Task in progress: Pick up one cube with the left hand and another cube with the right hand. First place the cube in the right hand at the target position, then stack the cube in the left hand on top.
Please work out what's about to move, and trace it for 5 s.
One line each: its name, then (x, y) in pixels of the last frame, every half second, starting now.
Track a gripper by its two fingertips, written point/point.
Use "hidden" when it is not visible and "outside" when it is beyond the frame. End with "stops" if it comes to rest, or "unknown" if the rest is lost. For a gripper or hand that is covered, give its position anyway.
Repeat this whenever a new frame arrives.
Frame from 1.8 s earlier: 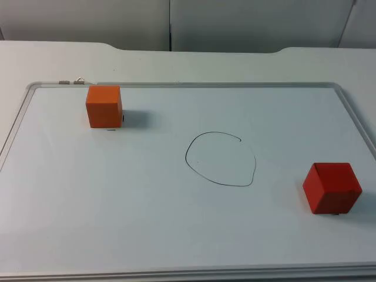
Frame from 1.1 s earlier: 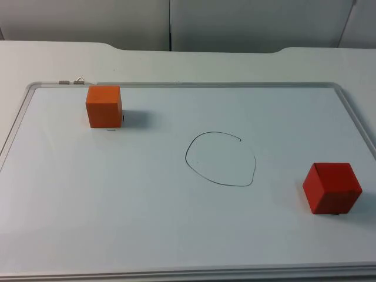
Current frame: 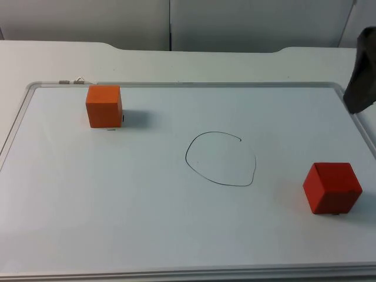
red cube: (332, 188) (332, 188) (332, 188) (332, 188) (343, 132) hidden hidden hidden hidden hidden hidden
robot's left gripper: outside outside outside outside outside outside outside outside (44, 32)/(101, 39) (72, 75)/(123, 76) (77, 109)/(124, 112)
robot's right gripper: (357, 108)/outside (337, 167)/outside (315, 185)/(375, 182) (306, 187)/(352, 185) (316, 168)/(347, 165) outside outside stops

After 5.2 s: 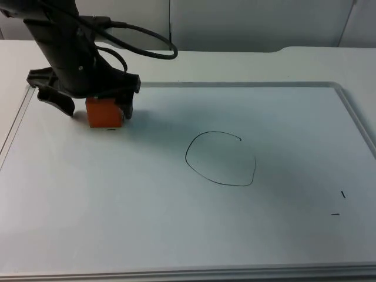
red cube: hidden hidden hidden hidden hidden hidden (282, 113) (247, 136) (236, 147) (231, 149) (231, 149)
orange cube: (104, 106) (92, 102) hidden hidden hidden hidden hidden hidden hidden hidden hidden
robot's left gripper: (79, 113)/(123, 116) (84, 103)/(110, 106) outside outside stops
robot's right gripper: outside outside outside outside outside outside (258, 132)/(285, 120) (229, 135)/(255, 124) (219, 150)/(243, 140) (215, 152)/(239, 142) (215, 150)/(238, 140)

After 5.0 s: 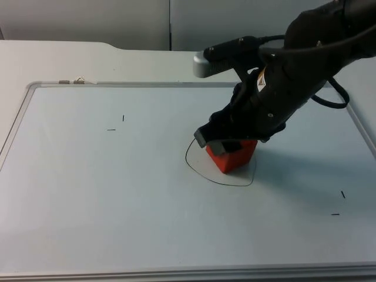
orange cube: hidden hidden hidden hidden hidden (217, 96) (226, 103) (234, 110) (235, 118) (234, 122) (234, 123)
robot's left gripper: outside outside outside (45, 40)/(77, 56) (163, 69)/(183, 89) (214, 86)/(228, 108) (223, 98)/(236, 117) (231, 110)/(244, 130) (232, 119)/(244, 140) (230, 117)/(246, 141) (234, 86)/(257, 116)
robot's right gripper: (215, 150)/(238, 140) (204, 84)/(248, 70) outside stops

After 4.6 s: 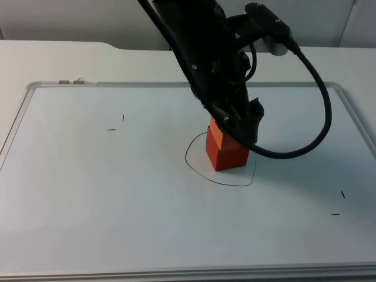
robot's left gripper: (228, 115)/(248, 143) (238, 57)/(265, 85) outside outside outside stops

